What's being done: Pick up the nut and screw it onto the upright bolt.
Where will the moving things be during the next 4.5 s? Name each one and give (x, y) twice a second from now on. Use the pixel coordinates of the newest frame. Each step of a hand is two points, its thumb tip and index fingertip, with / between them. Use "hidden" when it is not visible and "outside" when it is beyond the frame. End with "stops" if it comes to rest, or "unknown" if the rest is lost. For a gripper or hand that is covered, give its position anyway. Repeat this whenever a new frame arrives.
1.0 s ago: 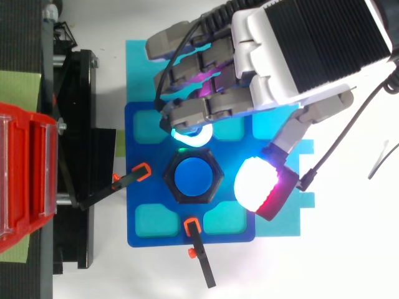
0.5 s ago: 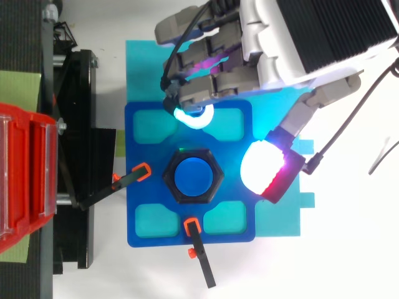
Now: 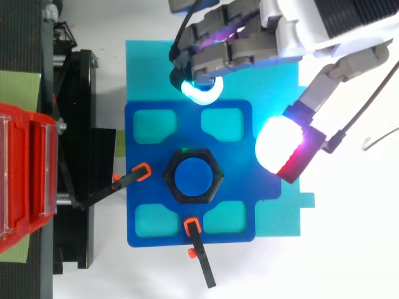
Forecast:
five-fingered robot hand: (273, 170)/(190, 92) (360, 151)/(257, 48) outside outside outside outside outside outside outside outside

